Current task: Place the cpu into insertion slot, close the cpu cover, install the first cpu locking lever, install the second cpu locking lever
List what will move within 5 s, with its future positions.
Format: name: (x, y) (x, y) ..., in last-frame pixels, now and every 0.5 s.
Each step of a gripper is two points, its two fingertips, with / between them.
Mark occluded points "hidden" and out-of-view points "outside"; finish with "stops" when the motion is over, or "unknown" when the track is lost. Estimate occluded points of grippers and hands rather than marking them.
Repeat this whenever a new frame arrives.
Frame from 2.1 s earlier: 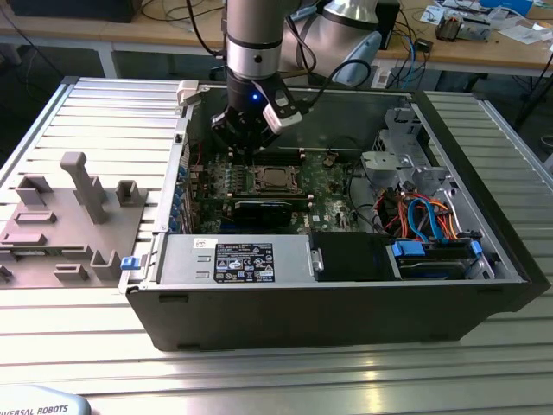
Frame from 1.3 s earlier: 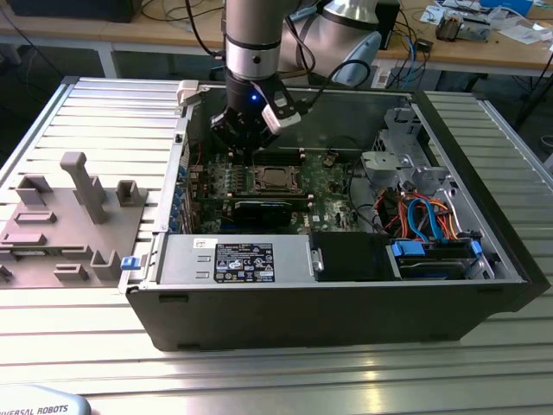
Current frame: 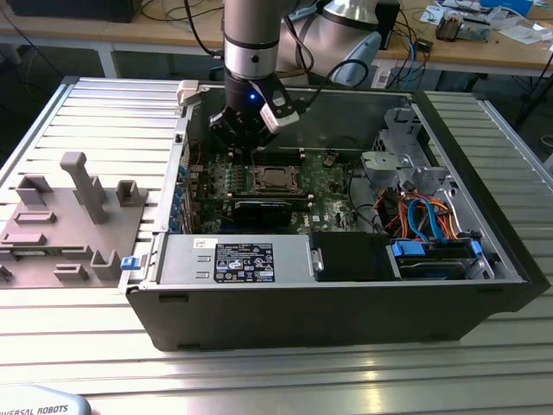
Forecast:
thin metal cpu locking lever: (251, 155) (251, 155) (251, 155) (251, 155) (252, 155) (252, 154) (254, 154) (255, 154) (256, 154) (272, 159) (272, 159)
gripper: (246, 161)/(246, 161) (246, 160)/(246, 160) (246, 156)/(245, 156) (245, 152)/(244, 152) (243, 142)/(243, 142) (247, 141)/(247, 141) (250, 141)/(250, 141) (252, 141)/(252, 141) (254, 141)/(253, 141) (257, 142)/(256, 142) (258, 143)/(257, 143)

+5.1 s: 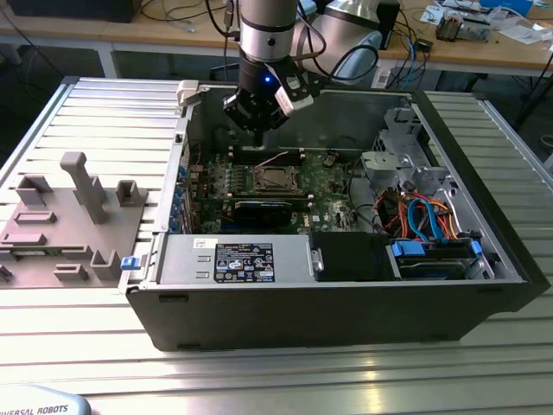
gripper: (258, 143)/(258, 143) (259, 145)/(258, 145) (259, 146)/(259, 146) (261, 148)/(260, 148) (262, 149)/(261, 149) (263, 151)/(263, 151) (264, 153)/(264, 153) (264, 154)/(263, 154) stops

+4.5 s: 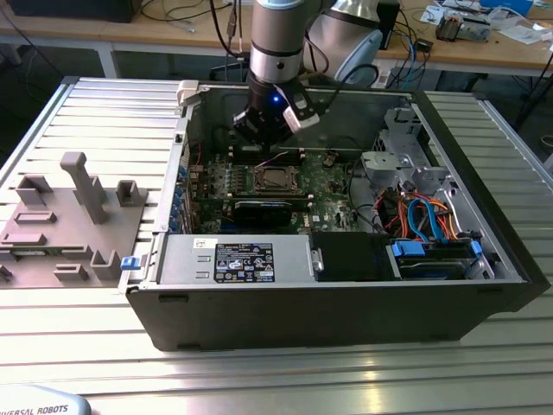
gripper: (264, 156)/(264, 156) (265, 157)/(264, 157) (265, 158)/(265, 158) (265, 160)/(265, 160) (266, 161)/(266, 161) (266, 162)/(266, 162) (268, 163)/(268, 163) (270, 164)/(270, 164) (272, 165)/(271, 165) stops

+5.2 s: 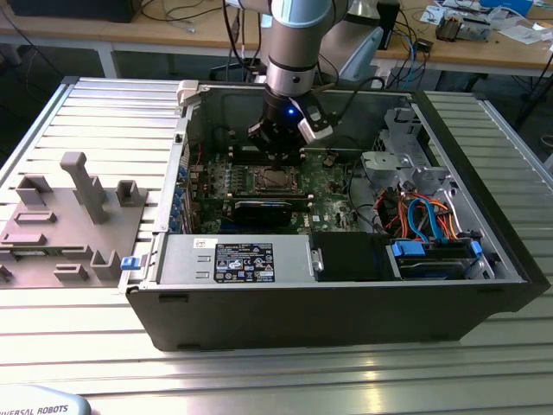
gripper: (277, 167)/(276, 167) (279, 167)/(278, 167) (282, 167)/(281, 167) (283, 166)/(283, 166) (284, 162)/(284, 162) (285, 158)/(285, 158) (285, 159)/(285, 159) (286, 163)/(286, 163) (287, 168)/(286, 168) (287, 172)/(287, 172) (287, 172)/(287, 172)

